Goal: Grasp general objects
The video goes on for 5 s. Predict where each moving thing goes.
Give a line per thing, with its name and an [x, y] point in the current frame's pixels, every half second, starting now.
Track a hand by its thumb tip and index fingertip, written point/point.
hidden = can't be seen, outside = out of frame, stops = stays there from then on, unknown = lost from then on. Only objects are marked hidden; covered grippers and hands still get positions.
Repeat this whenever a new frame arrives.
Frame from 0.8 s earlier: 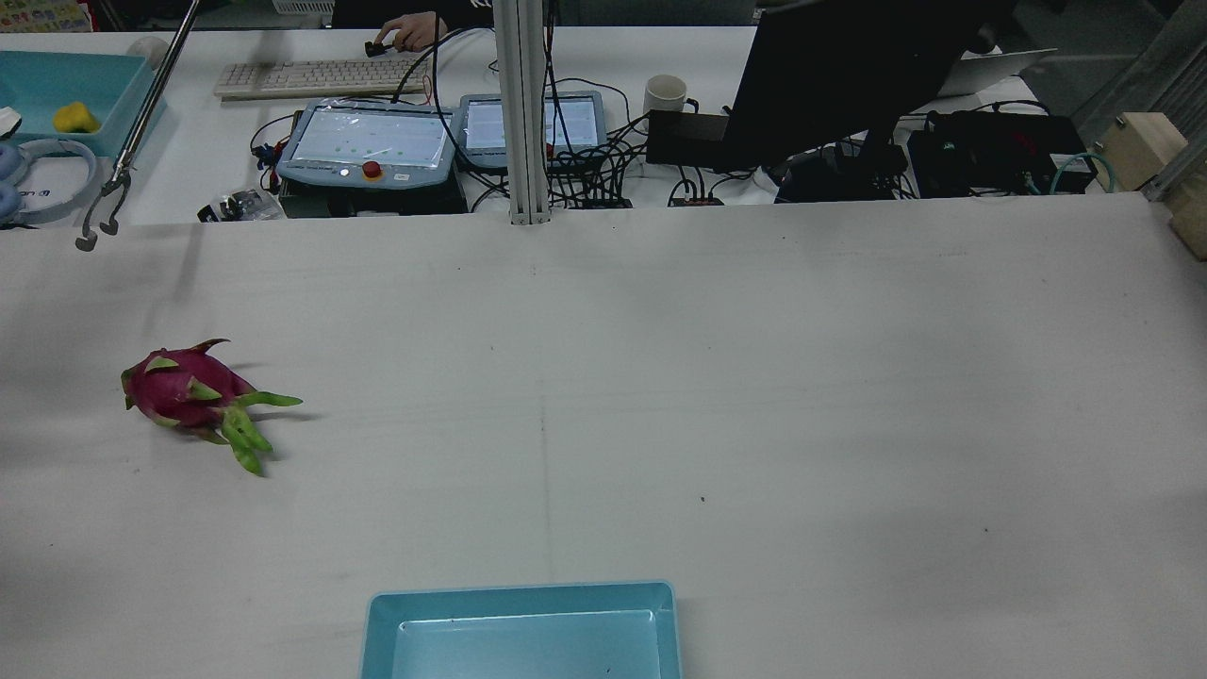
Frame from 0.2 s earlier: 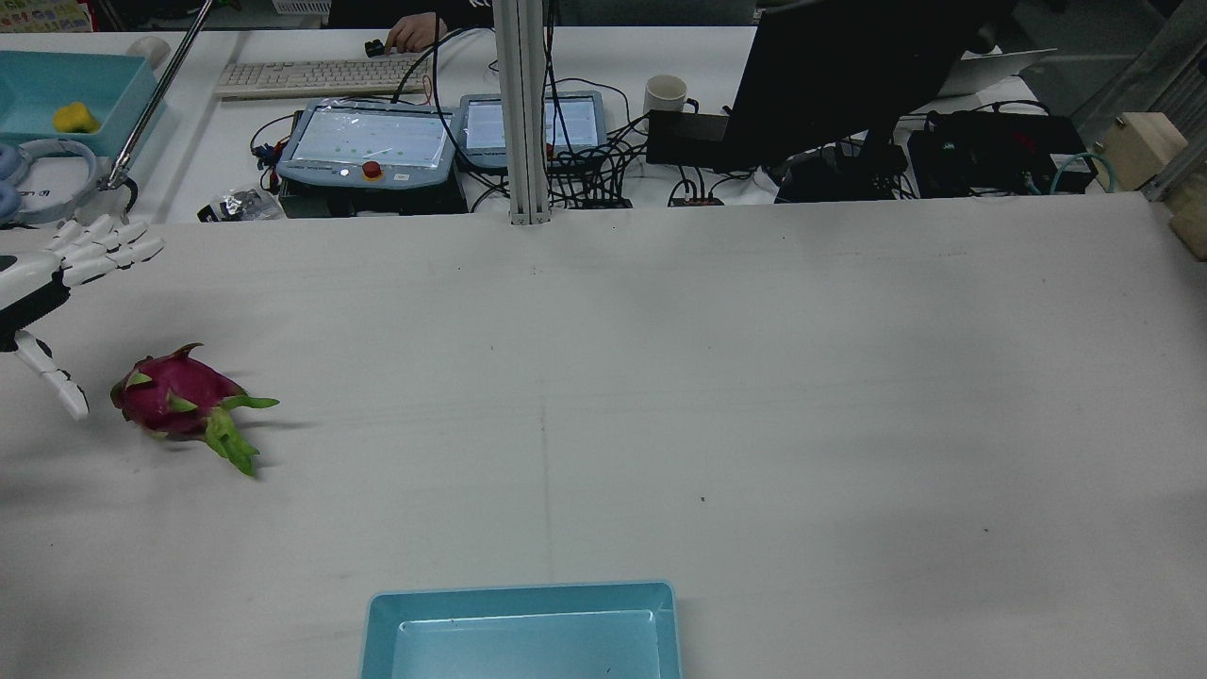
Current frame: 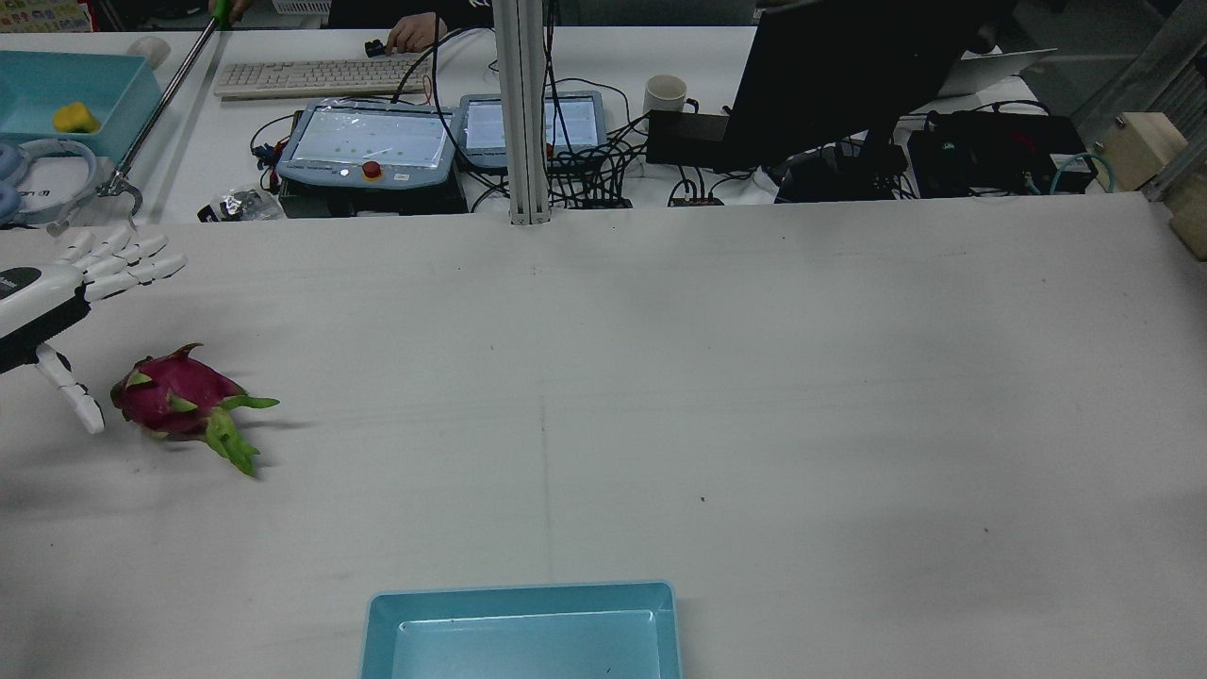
pink dragon fruit: [183, 398] [183, 398] [183, 398] [183, 399] [183, 399] [201, 395] [241, 387] [335, 403] [451, 509] [525, 583] [495, 619]
white robot hand: [98, 430]/[185, 262] [130, 456]/[216, 299] [147, 453]/[230, 309] [147, 454]/[214, 324] [147, 456]/[198, 340] [172, 448]/[213, 344] [222, 435]/[261, 340] [307, 454]/[362, 354] [412, 560]/[485, 454] [479, 639]/[562, 530] [440, 659]/[535, 576]
human hand on the left: outside outside [334, 34]/[319, 49] [349, 37]/[337, 51] [364, 40]/[357, 54] stops

